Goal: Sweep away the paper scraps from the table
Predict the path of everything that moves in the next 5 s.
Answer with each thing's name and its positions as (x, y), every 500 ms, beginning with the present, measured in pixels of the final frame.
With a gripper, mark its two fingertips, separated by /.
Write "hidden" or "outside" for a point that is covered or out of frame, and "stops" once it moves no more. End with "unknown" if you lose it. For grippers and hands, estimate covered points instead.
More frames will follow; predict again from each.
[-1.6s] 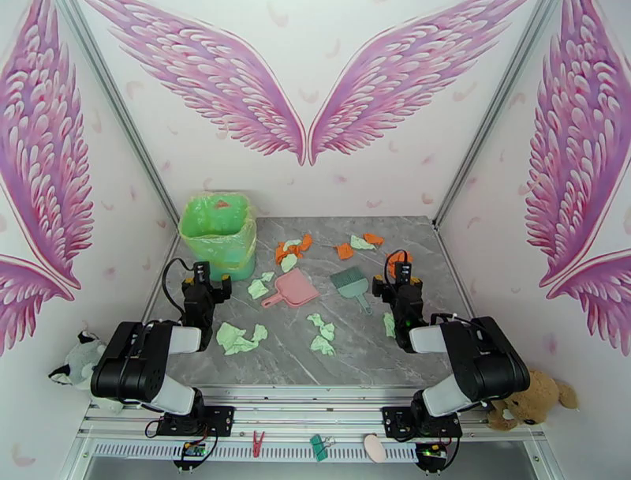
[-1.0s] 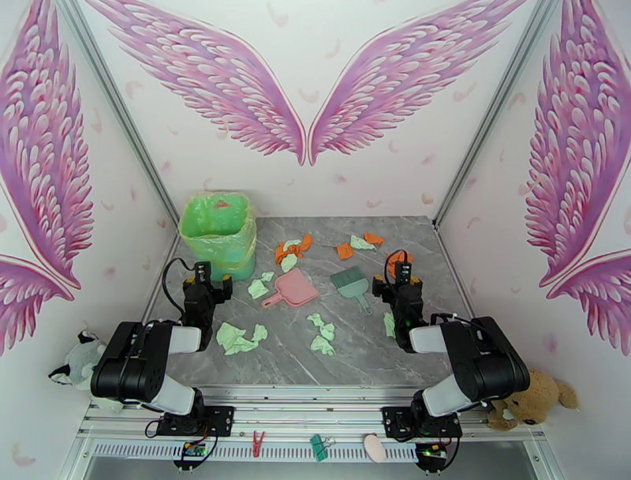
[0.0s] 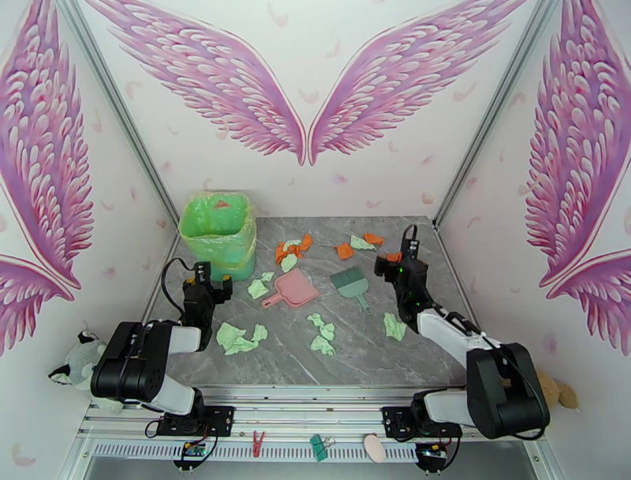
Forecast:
green hand brush: (351, 285) (351, 285) (351, 285) (351, 285) (354, 281) (356, 276) (354, 272) (345, 267) (337, 262) (329, 259) (324, 260)
left gripper: (189, 278)/(227, 276) (189, 278)/(227, 276) (189, 278)/(227, 276) (189, 278)/(227, 276) (188, 276)/(228, 273) (186, 274)/(228, 271) (204, 274)/(243, 272) (252, 277)/(278, 278) (299, 280)/(313, 284) (327, 278)/(333, 285) (325, 271)/(331, 278)
right gripper: (381, 256)/(418, 261) (372, 272)/(403, 273) (363, 288)/(388, 285) (354, 304)/(373, 297) (358, 299)/(372, 294) (362, 294)/(371, 290) (362, 290)/(368, 288) (355, 289)/(361, 287) (348, 288)/(353, 286) (342, 288)/(347, 286) (338, 290)/(343, 288)

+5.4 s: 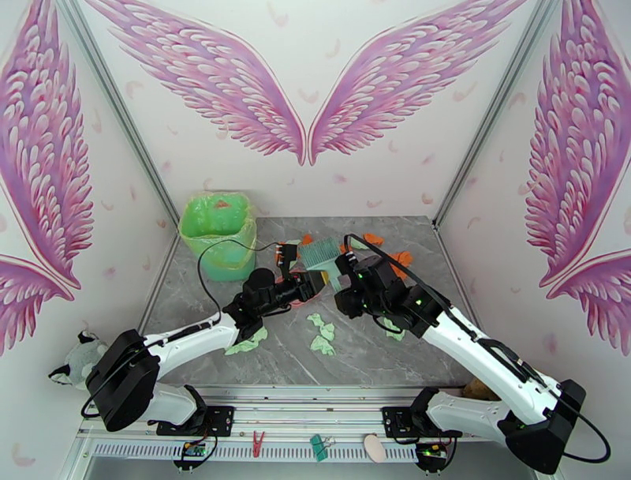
green hand brush: (322, 259) (324, 258) (312, 257) (287, 253) (283, 251) (285, 250) (287, 250) (288, 251) (290, 252) (303, 257) (329, 267)
left gripper: (323, 270)/(329, 277) (326, 273)/(328, 276) (312, 270)/(314, 273) (289, 267)/(292, 270) (287, 265)/(290, 268) (289, 265)/(292, 267) (292, 265)/(294, 267) (293, 266)/(295, 268) (294, 268)/(297, 270) (283, 274)/(294, 276) (255, 282)/(280, 286)
right gripper: (337, 291)/(342, 289) (335, 293)/(345, 287) (335, 304)/(359, 291) (322, 295)/(333, 288) (316, 284)/(326, 279) (310, 281)/(319, 276) (306, 280)/(316, 275) (306, 278)/(314, 274) (306, 278)/(312, 274) (317, 282)/(322, 279) (338, 289)/(343, 286)

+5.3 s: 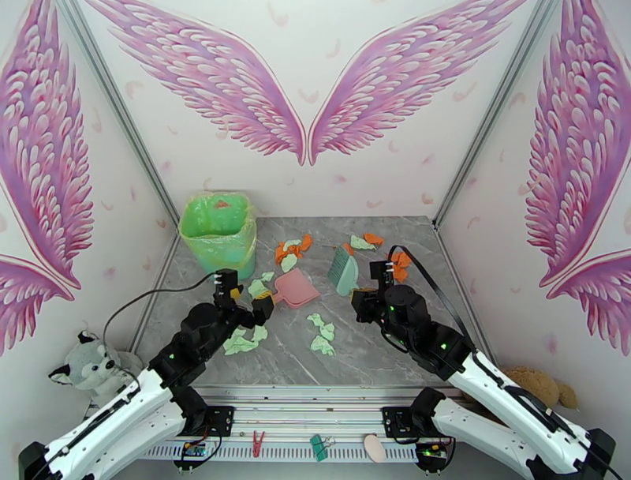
green hand brush: (345, 273) (340, 284) (334, 289) stops
pink dustpan: (293, 289) (293, 289) (293, 289) (293, 289) (293, 289) (291, 285) (299, 290) (307, 295) stops
left gripper: (238, 287)/(271, 291) (251, 289)/(274, 299) (261, 290)/(277, 303) (263, 290)/(278, 302) (268, 291)/(281, 306) (272, 294)/(276, 299) (281, 297)/(287, 305) (290, 299)/(298, 311) (287, 300)/(304, 316) (287, 299)/(302, 314) (292, 303)/(298, 309)
right gripper: (351, 292)/(355, 289) (348, 300)/(351, 297) (343, 303)/(346, 300) stops

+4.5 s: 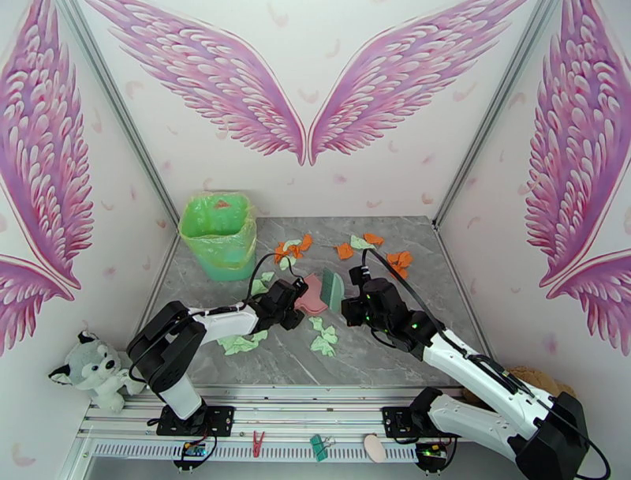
green hand brush: (334, 291) (334, 291) (334, 291) (334, 292) (338, 290) (342, 288) (338, 297) (283, 306) (247, 328) (270, 313) (304, 288)
pink dustpan: (307, 295) (307, 295) (307, 295) (307, 295) (306, 287) (306, 280) (273, 253) (255, 249) (249, 252) stops
large green paper scrap: (234, 339) (234, 339) (234, 339) (234, 339) (234, 339) (234, 339) (234, 339) (234, 339) (234, 339) (264, 319) (301, 294)
green paper scrap: (258, 335) (258, 335) (258, 335) (258, 335) (258, 335) (258, 335) (258, 335) (258, 335) (258, 335) (265, 336) (273, 336)
left gripper: (287, 299)/(302, 314) (292, 303)/(298, 309) (293, 304)/(298, 309) (293, 304)/(298, 309) (290, 299)/(295, 304) (288, 294)/(293, 298) (257, 279)/(263, 280) (240, 278)/(247, 279) (235, 281)/(242, 282) stops
right gripper: (342, 303)/(345, 300) (342, 303)/(345, 300) (342, 303)/(345, 300) (342, 304)/(345, 301) (346, 303)/(349, 300) (350, 301)/(353, 298) (347, 306)/(349, 302) (296, 311)/(297, 306) (260, 328)/(261, 323) (281, 314)/(282, 309) (314, 291)/(315, 286)

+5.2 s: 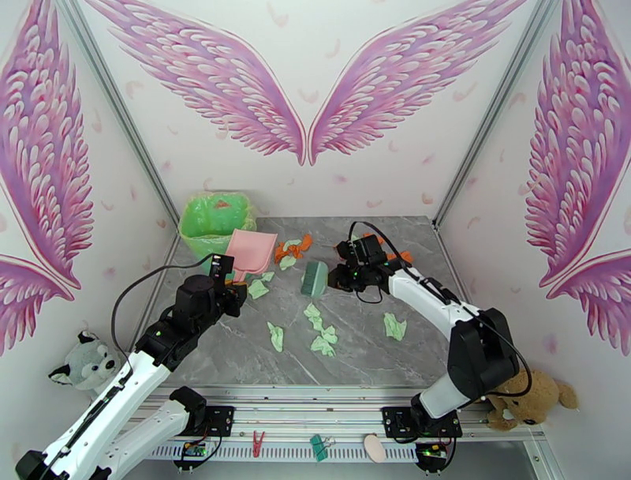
green hand brush: (318, 278) (282, 279) (277, 283) (297, 290) (291, 311) (285, 331) (303, 320) (321, 309) (317, 326) (330, 339) (329, 300)
large green paper scrap: (317, 283) (317, 283) (317, 283) (319, 283) (321, 284) (323, 284) (328, 284) (332, 284) stops
green paper scrap: (276, 337) (276, 337) (276, 337) (276, 337) hidden hidden hidden (327, 348) (327, 348) hidden hidden
green paper scrap: (322, 346) (322, 346) (322, 346) (322, 346) (322, 346) (322, 346) (332, 342) (341, 338) (343, 337) hidden (347, 328)
green paper scrap: (259, 286) (259, 286) (263, 286) (280, 286) (293, 286) (307, 285) stops
right gripper: (327, 281)/(328, 277) (293, 280)/(294, 275) (288, 284)/(290, 279) (310, 292)/(312, 287) (304, 310)/(304, 305) (298, 328)/(297, 323) (313, 319)/(312, 314) (327, 310)/(326, 305) (328, 324)/(326, 319) (335, 335)/(333, 330) (331, 300)/(330, 295)

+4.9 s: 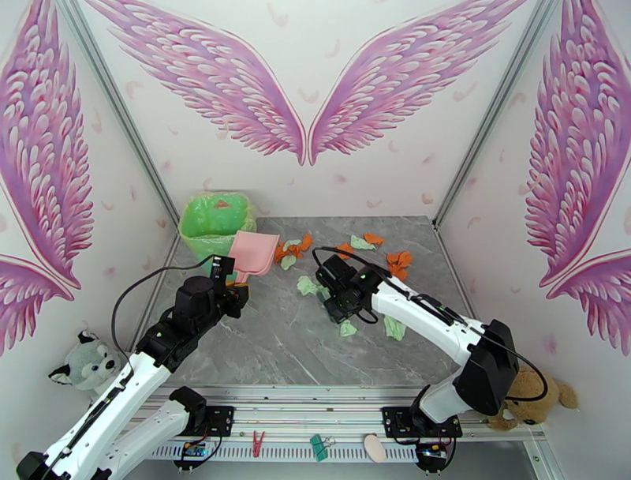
green hand brush: (334, 306) (309, 272) (290, 238) (285, 240) (308, 237) (330, 233) (350, 233) (366, 239) (369, 247) (372, 251) hidden
green paper scrap: (307, 285) (305, 284) (305, 284) (305, 286) (304, 291) (304, 296) stops
green paper scrap: (288, 262) (288, 262) (288, 262) (290, 264) (301, 276) (313, 287) (319, 294) stops
small green paper scrap: (291, 244) (291, 244) hidden (293, 245) (306, 252) (319, 259) (326, 263) (326, 263) (323, 265) stops
orange paper scrap: (282, 253) (282, 253) (282, 253) (285, 254) (299, 262) (314, 270) (322, 275) stops
orange paper scrap: (303, 245) (303, 245) (303, 245) (305, 246) (315, 251) (326, 257) (332, 260) stops
orange paper scrap: (344, 251) hidden (344, 251) hidden hidden hidden (344, 251) (344, 252) (341, 260) stops
green paper scrap: (361, 243) (361, 243) hidden (361, 243) (361, 243) (361, 243) (361, 243) (362, 247) (364, 260) (365, 269) (365, 269)
orange paper scrap: (374, 239) (374, 239) (374, 239) (374, 239) hidden hidden hidden hidden hidden hidden (373, 254)
right gripper: (335, 305)/(334, 300) (314, 274)/(315, 269) (296, 240)/(298, 236) (293, 242)/(295, 238) (315, 240)/(317, 236) (337, 238)/(340, 234) (356, 238)/(359, 234) (370, 241)/(373, 237) (375, 253)/(378, 250) (389, 258)/(392, 254) (407, 255)/(410, 251)

